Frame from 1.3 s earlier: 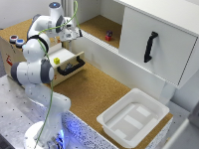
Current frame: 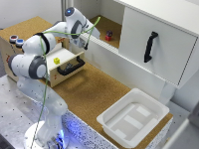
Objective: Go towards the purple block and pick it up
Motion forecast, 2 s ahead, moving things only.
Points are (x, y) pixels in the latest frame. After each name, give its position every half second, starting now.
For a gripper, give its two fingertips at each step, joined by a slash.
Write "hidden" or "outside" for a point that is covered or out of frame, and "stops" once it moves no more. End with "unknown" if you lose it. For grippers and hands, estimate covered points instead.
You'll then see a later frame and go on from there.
robot gripper: (89, 38)/(96, 43) (99, 34)/(106, 38) (104, 31)/(110, 35) (105, 30)/(112, 35) (106, 32)/(112, 36)

